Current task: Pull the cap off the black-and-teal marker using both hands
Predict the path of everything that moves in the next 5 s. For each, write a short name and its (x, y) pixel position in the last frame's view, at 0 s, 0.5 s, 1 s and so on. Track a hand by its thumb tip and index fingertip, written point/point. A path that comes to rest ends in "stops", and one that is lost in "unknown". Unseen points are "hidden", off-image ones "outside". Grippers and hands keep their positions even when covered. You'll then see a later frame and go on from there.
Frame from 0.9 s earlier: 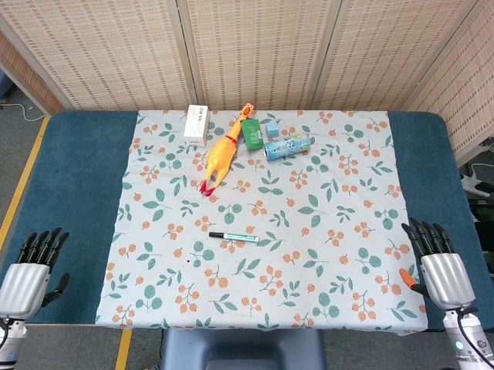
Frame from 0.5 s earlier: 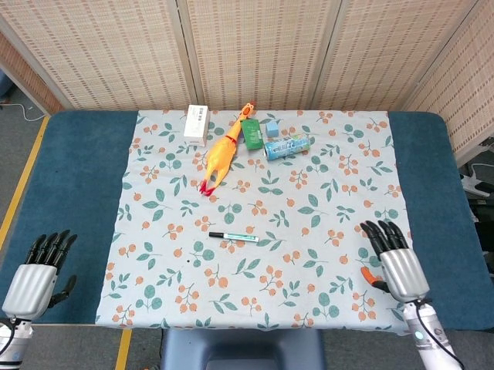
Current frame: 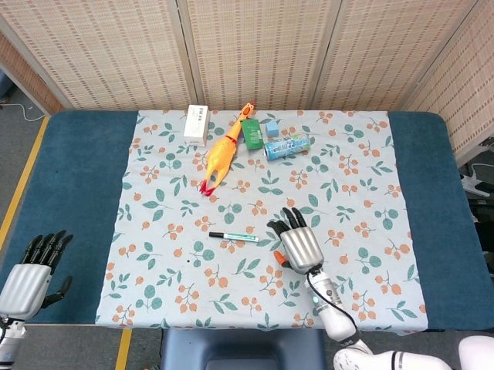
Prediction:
white and teal marker body: (239, 237) (239, 237) (239, 239) (239, 242) (238, 244) (237, 244) (239, 241) (248, 225) (230, 234) (218, 236) (213, 237)
black marker cap: (216, 234) (216, 234) (216, 236) (216, 238) (216, 241) (215, 244) (216, 239) (226, 220) (209, 230) (196, 231) (191, 232)
left robot hand: (70, 277)/(72, 236) (69, 277)/(70, 236) (69, 277)/(70, 236) (69, 277)/(70, 236) (68, 277)/(70, 236) (67, 277)/(68, 236) (73, 275)/(75, 234) (118, 264)/(125, 229) (157, 242)/(164, 218) (175, 240)/(182, 220) (184, 240)/(190, 222)
right robot hand: (276, 252)/(269, 224) (249, 246)/(242, 226) (246, 246)/(238, 229) (243, 247)/(236, 232) (242, 249)/(235, 236) (241, 249)/(234, 237) (243, 245)/(239, 235) (253, 231)/(249, 220) (236, 239)/(232, 230) (222, 241)/(219, 232) (217, 242)/(214, 233)

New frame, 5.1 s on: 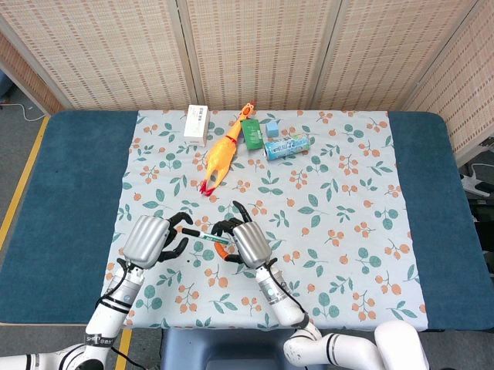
white and teal marker body: (212, 237) (210, 237) (210, 238) (211, 240) (211, 242) (211, 241) (220, 239) (237, 239) (253, 243) (260, 244) (260, 244)
black marker cap: (191, 232) (189, 231) (190, 232) (189, 234) (190, 237) (191, 236) (184, 229) (175, 236) (182, 250) (198, 251) (198, 251)
left robot hand: (186, 240)/(191, 223) (189, 240)/(194, 226) (192, 240)/(196, 229) (193, 239)/(195, 231) (195, 241)/(197, 234) (196, 240)/(198, 233) (190, 234)/(191, 227) (180, 241)/(181, 233) (181, 254)/(184, 244) (179, 254)/(188, 232) (168, 250)/(176, 216)
right robot hand: (216, 243)/(213, 234) (215, 242)/(211, 233) (213, 244)/(211, 234) (211, 246)/(208, 236) (211, 247)/(208, 237) (211, 246)/(208, 237) (219, 245)/(216, 235) (239, 243)/(234, 234) (259, 248)/(251, 234) (272, 247)/(258, 218) (295, 240)/(281, 203)

